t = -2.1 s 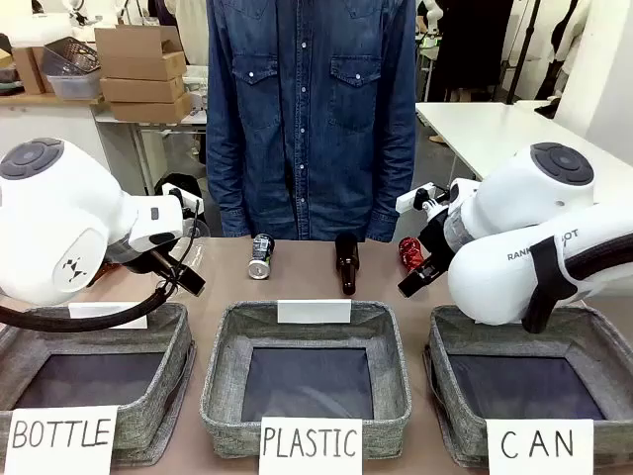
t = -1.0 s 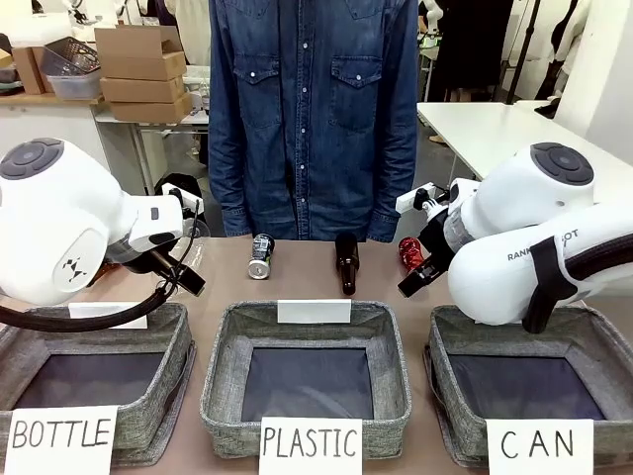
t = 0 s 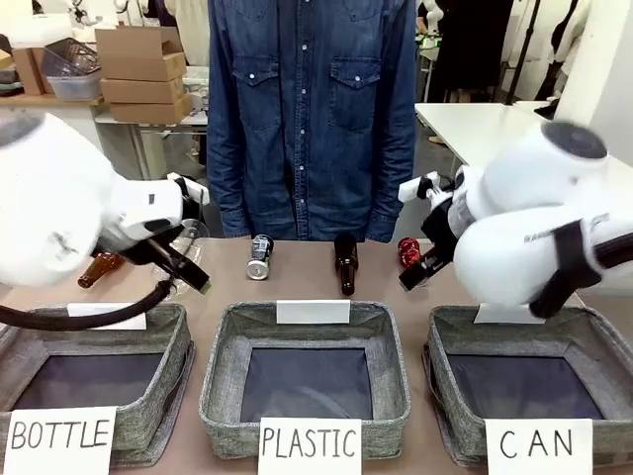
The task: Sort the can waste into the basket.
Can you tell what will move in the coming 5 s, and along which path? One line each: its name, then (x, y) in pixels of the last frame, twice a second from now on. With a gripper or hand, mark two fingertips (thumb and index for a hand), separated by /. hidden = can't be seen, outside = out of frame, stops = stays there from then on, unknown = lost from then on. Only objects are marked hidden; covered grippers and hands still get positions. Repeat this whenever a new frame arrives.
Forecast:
large clear plastic bottle: (181, 257) (181, 257) (181, 257) (181, 257) (181, 257) (181, 257) (189, 247) (208, 222) (292, 30) (304, 100) (310, 219)
hand on the left: outside outside outside outside outside (234, 236)/(220, 245) (216, 212)/(187, 223) (235, 201)/(194, 225) (261, 34)/(276, 54) (283, 78)/(289, 121) (305, 179)/(307, 226)
robot's left gripper: (206, 289)/(174, 267) (137, 228)/(108, 197) (137, 245)/(116, 222) (28, 173)/(62, 190) outside/(34, 150) stops
robot's right gripper: (438, 263)/(405, 284) (471, 208)/(427, 227) (463, 217)/(420, 225) (492, 200)/(483, 156) (550, 178)/(565, 118) (536, 183)/(546, 123) (516, 217)/(485, 178) (530, 230)/(485, 202) (504, 239)/(457, 222) (455, 249)/(416, 236) (433, 269)/(396, 260)

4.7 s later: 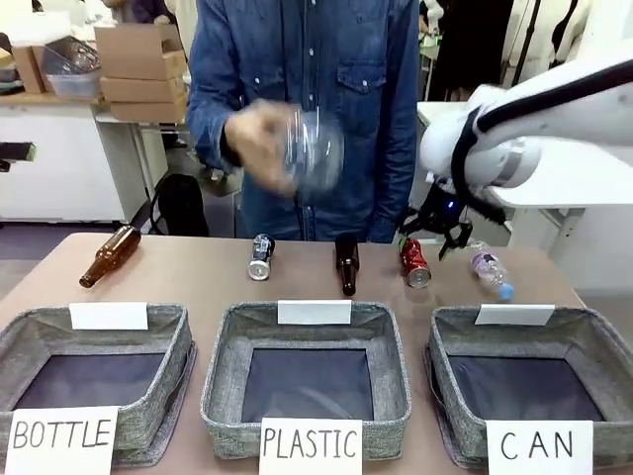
large clear plastic bottle: (311, 151) (310, 264) (309, 377) stops
red soda can: (414, 261) (414, 261) (414, 261) (417, 261) (421, 252) (487, 238) (554, 251) (599, 306) (609, 321) (585, 345) (554, 382)
brown glass bottle: (347, 261) (347, 261) (347, 261) (347, 261) (347, 261) (347, 261) (347, 261) (347, 261) (347, 261) (348, 258) (335, 189)
hand on the left: (297, 111)/(295, 170) (311, 225)/(315, 264) (325, 338)/(334, 357) (288, 236)/(298, 214) (244, 237)/(239, 238) (234, 244)/(226, 251) (237, 248)/(229, 257) (245, 248)/(236, 257) (251, 248)/(243, 257) stops
hand on the right: outside outside (372, 242)/(377, 252) (368, 249)/(374, 259) (356, 250)/(362, 260) (352, 250)/(358, 260) (353, 249)/(360, 259) (358, 249)/(365, 258) (345, 240)/(357, 253) (334, 237)/(353, 252) (331, 175)/(342, 193)
robot's right gripper: (441, 256)/(403, 244) (429, 272)/(393, 264) (424, 267)/(400, 262) (415, 270)/(411, 269) (415, 269)/(415, 269) (452, 248)/(452, 248) (560, 282)/(560, 282) (594, 343)/(594, 343) (597, 339)/(586, 339) (624, 332)/(563, 330) (626, 329)/(558, 326)

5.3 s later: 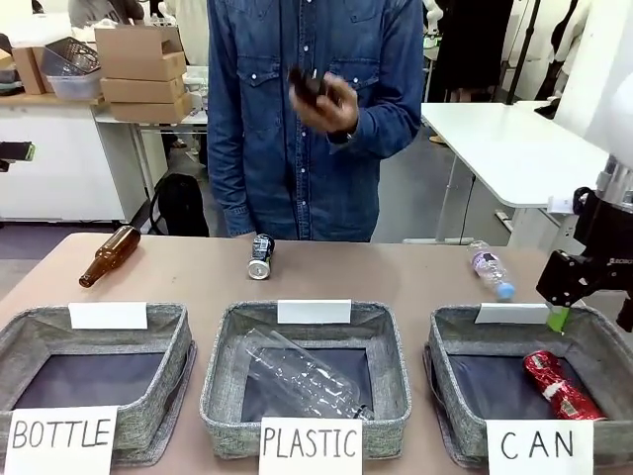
brown glass bottle: (315, 92) (317, 52) (311, 59) (284, 66) (192, 159) (114, 245) (97, 309) (79, 373) stops
hand on the left: (254, 246)/(246, 257) (267, 197)/(263, 208) (295, 47)/(316, 78) (273, 59)/(292, 75) (198, 150)/(187, 175) (139, 226)/(102, 256) (143, 236)/(105, 260) (147, 246)/(107, 264) (248, 232)/(240, 238) (240, 243)/(232, 253) (245, 232)/(238, 243)
hand on the right: (327, 76)/(318, 99) (335, 55)/(319, 64) (335, 73)/(315, 83) (347, 118)/(309, 133) (355, 186)/(342, 198) (361, 242)/(368, 250) (358, 242)/(365, 251) (354, 242)/(361, 251) stops
robot's left gripper: outside/(31, 148) outside/(31, 148) outside/(31, 148) outside/(31, 148) outside/(31, 148) outside/(17, 148) outside outside outside (142, 186)/(147, 190) (149, 168)/(154, 177)
robot's right gripper: (624, 328)/(556, 325) (588, 303)/(533, 280) (573, 232)/(568, 172) (567, 252)/(548, 199) stops

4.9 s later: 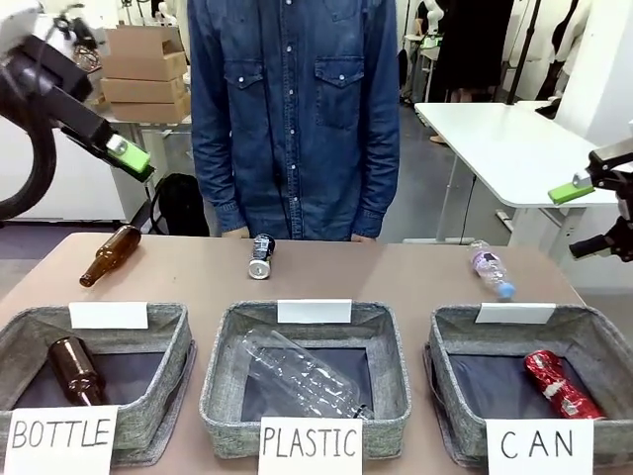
brown glass bottle: (79, 373) (79, 373) (79, 373) (79, 373) (79, 373) (79, 373) (79, 373) (79, 373) (73, 378) (62, 382) (62, 382)
brown glass bottle: (112, 254) (112, 254) (113, 253) (145, 222) (242, 120) (263, 65) (175, 238) (121, 353) (117, 368) (110, 371) (110, 371)
hand on the left: (248, 242)/(239, 252) (234, 190)/(232, 207) (130, 254)/(97, 260) (158, 218)/(135, 231) (241, 104)/(253, 131) (249, 58)/(257, 65) (180, 224)/(172, 243) (144, 341)/(129, 364) (163, 318)/(153, 340) (248, 215)/(246, 227) (238, 245)/(230, 254)
robot's left gripper: (142, 162)/(149, 172) (177, 162)/(160, 169) (159, 160)/(140, 174) (12, 122)/outside (32, 134)/(14, 166) (2, 125)/outside outside outside outside outside (91, 158)/(69, 179)

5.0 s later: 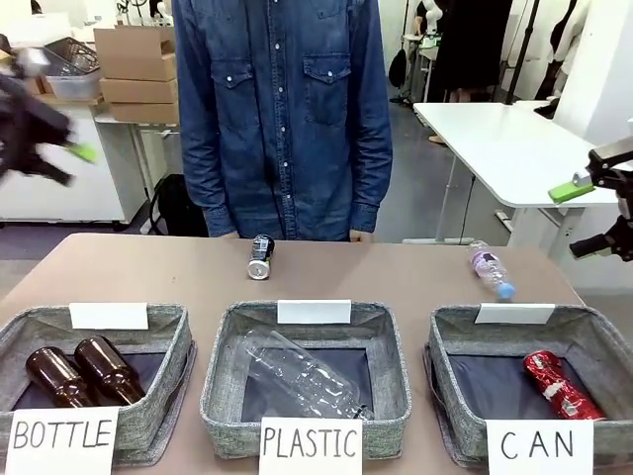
large clear plastic bottle: (307, 377) (307, 377) (307, 377) (307, 377) (307, 377) (307, 377) (307, 377) (307, 377) (296, 375) (289, 372) (288, 371)
black Pepsi can: (261, 256) (261, 256) (261, 256) (261, 256) (261, 256) (260, 256) (254, 255) (186, 229) (67, 204) (44, 230) (47, 262)
small plastic bottle with blue cap: (491, 269) (491, 269) (491, 269) (489, 269) (457, 235) (348, 105) (347, 103) (360, 271) (347, 365) (347, 380) (347, 383)
hand on the left: (238, 245)/(230, 254) (240, 243)/(231, 253) outside outside outside outside outside (252, 242)/(243, 250) (249, 239)/(241, 248) (249, 240)/(241, 249) (245, 244)/(237, 253)
hand on the right: (352, 241)/(359, 250) (352, 242)/(359, 251) (358, 240)/(367, 244) (456, 228)/(482, 238) (447, 230)/(469, 233) (372, 104)/(359, 119) (370, 106)/(356, 120) (345, 253)/(379, 273) (322, 349)/(371, 379) (321, 364)/(356, 397) (330, 302)/(358, 327)
robot's left gripper: (91, 158)/(69, 179) (222, 235)/(191, 235) (259, 241)/(228, 233) (280, 252)/(246, 250) (281, 262)/(248, 260) (275, 261)/(253, 260) (269, 260)/(253, 260) (211, 237)/(196, 237) (74, 209)/(69, 210) (25, 227)/(41, 223) (30, 286)/(51, 265)

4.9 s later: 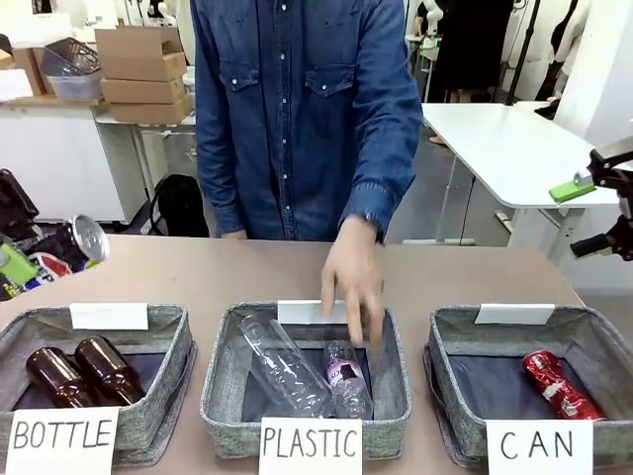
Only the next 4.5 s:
black Pepsi can: (47, 260) (47, 269) (49, 271) (206, 350) (483, 341) (565, 356) (586, 337) (547, 347) (498, 370) (500, 375)
hand on the right: (326, 315)/(357, 344) (346, 251)/(359, 259) (353, 239)/(361, 244) (356, 241)/(364, 248) outside outside outside outside outside outside
robot's left gripper: (31, 276)/(51, 259) (30, 291)/(52, 271) (33, 289)/(55, 270) (169, 365)/(186, 333) (507, 379)/(485, 346) (573, 371)/(555, 345) (589, 356)/(571, 334) (575, 355)/(557, 329) (578, 356)/(547, 308) (575, 355)/(542, 308)
robot's right gripper: (573, 250)/(554, 196) (573, 250)/(554, 196) (573, 250)/(554, 196) outside outside outside stops

